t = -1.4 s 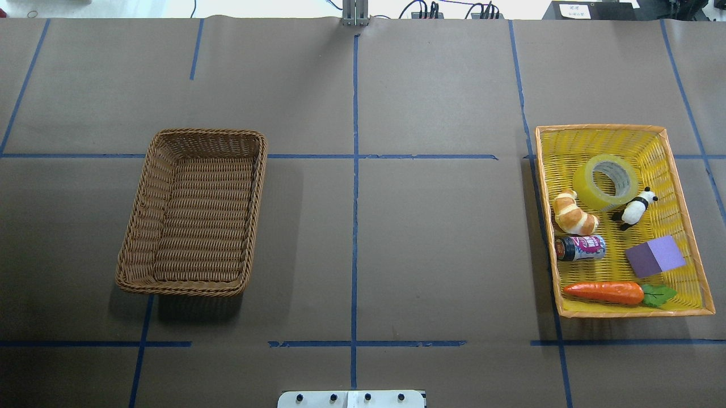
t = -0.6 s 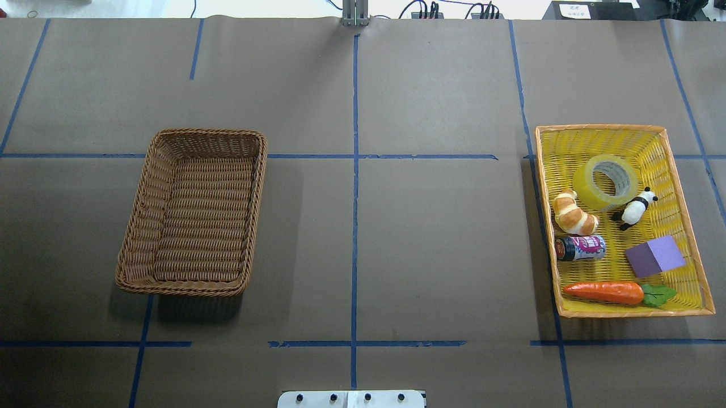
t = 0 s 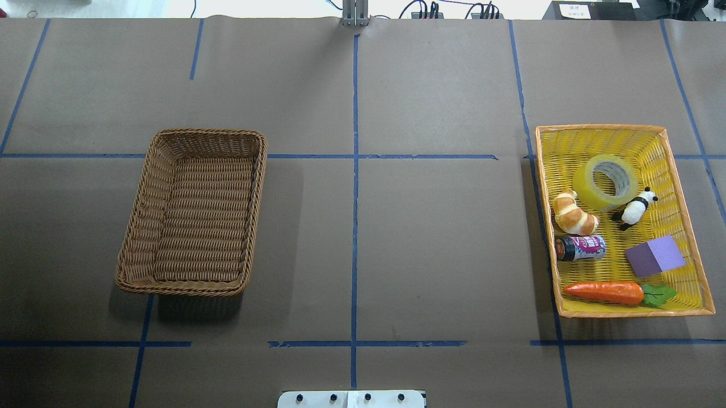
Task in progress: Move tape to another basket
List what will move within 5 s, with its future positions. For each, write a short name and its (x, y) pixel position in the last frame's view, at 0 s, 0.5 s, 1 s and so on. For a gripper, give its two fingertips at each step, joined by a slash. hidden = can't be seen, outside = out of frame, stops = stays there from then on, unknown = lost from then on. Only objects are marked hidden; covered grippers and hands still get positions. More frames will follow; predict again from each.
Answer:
yellow tape roll: (606, 181) (606, 181) (606, 181) (606, 181) (606, 181) (606, 181) (606, 181) (606, 181) (606, 181) (603, 176) (613, 155)
robot's right gripper: outside outside outside (696, 120)/outside (636, 138)/(675, 138) (605, 158)/(642, 153) (598, 173)/(634, 166) (598, 178)/(634, 171) (602, 179)/(632, 173) (613, 177)/(622, 176) (625, 156)/(633, 155)

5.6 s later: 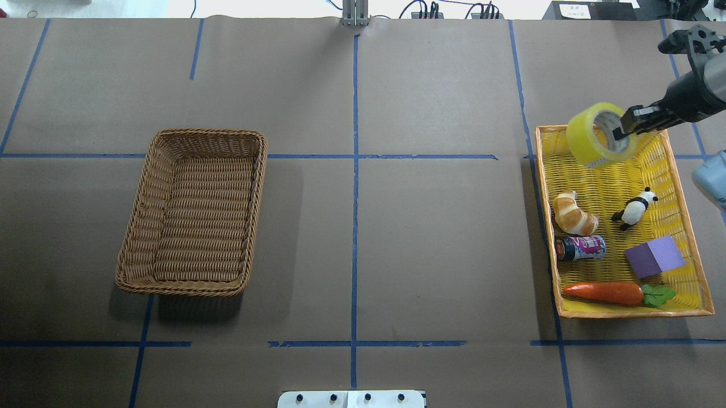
yellow tape roll: (601, 135) (541, 134) (481, 132) (423, 137) (384, 178) (356, 215) (342, 248) (337, 253) (331, 254) (325, 257) (322, 261)
robot's left gripper: outside outside outside/(36, 102) (91, 125)/(119, 108) (150, 151)/(169, 123) (182, 162)/(196, 123) (232, 182)/(237, 134) (261, 216)/(267, 168) (287, 235)/(295, 187) (309, 247)/(316, 199) (314, 252)/(322, 203)
robot's right gripper: (610, 137)/(618, 136) (536, 125)/(544, 126) (482, 132)/(490, 135) (430, 148)/(437, 154) (387, 183)/(392, 190) (358, 246)/(361, 252) (346, 270)/(350, 275) (347, 262)/(350, 267) (342, 262)/(346, 268) (334, 268)/(339, 273) (331, 272)/(335, 277)

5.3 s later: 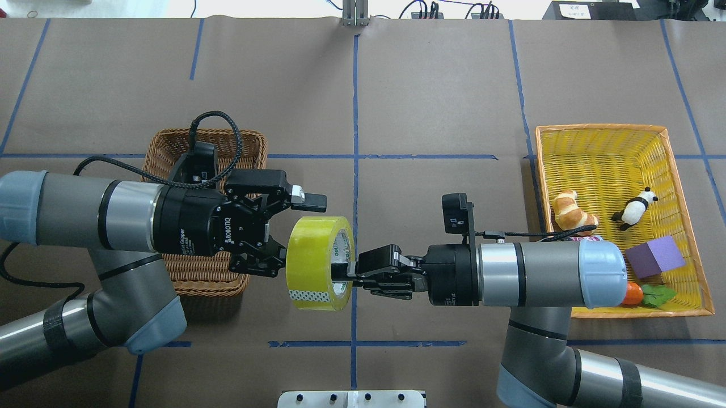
yellow tape roll: (320, 263) (321, 263) (322, 264) (309, 252) (279, 223) (244, 211) (227, 202) (213, 207) (199, 212) (189, 217) (198, 218)
robot's left gripper: (318, 255)/(327, 206) (326, 258)/(334, 210) (339, 244)/(342, 231) (337, 240)/(339, 228) (298, 201)/(299, 188) (261, 191)/(264, 179) (247, 186)/(253, 178) (237, 188)/(245, 183) (215, 199)/(223, 197) (209, 213)/(218, 212) (191, 213)/(224, 208)
robot's right gripper: (330, 272)/(335, 277) (330, 274)/(335, 279) (328, 272)/(339, 285) (332, 268)/(349, 290) (337, 265)/(354, 287) (371, 214)/(391, 239) (425, 140)/(453, 164) (481, 110)/(518, 121) (551, 116)/(594, 113) (614, 117)/(659, 112) (664, 123)/(707, 116)

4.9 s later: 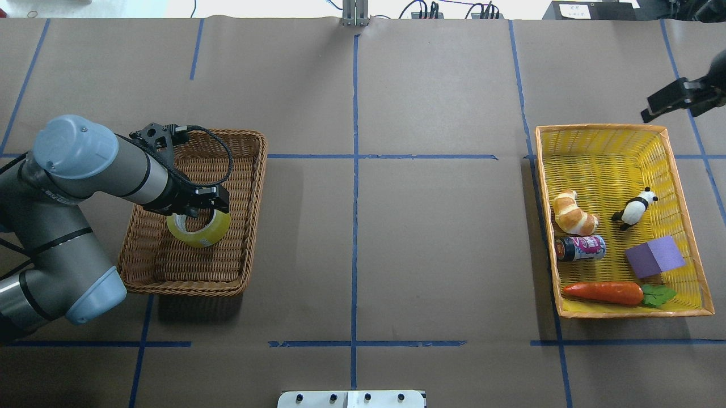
robot's left gripper: (200, 213)/(224, 209) (167, 202)/(211, 199) (97, 164)/(141, 163) outside/(13, 131) outside outside outside stops
robot's right gripper: (643, 119)/(688, 114) (724, 138)/outside outside outside outside outside outside outside outside stops

